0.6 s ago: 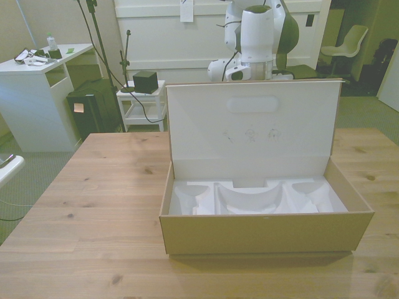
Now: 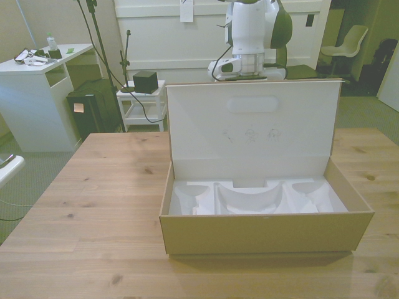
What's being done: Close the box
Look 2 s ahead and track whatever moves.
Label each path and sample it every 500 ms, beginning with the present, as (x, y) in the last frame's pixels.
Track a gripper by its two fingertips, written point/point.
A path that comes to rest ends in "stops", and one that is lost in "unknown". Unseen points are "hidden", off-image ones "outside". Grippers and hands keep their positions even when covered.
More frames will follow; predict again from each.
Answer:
brown cardboard box: (259, 171) (259, 171) (259, 171) (261, 176) (263, 201)
robot gripper: (229, 130)/(268, 130) (216, 114)/(255, 113) (202, 97)/(243, 97) (201, 100)/(245, 99) (209, 114)/(249, 113)

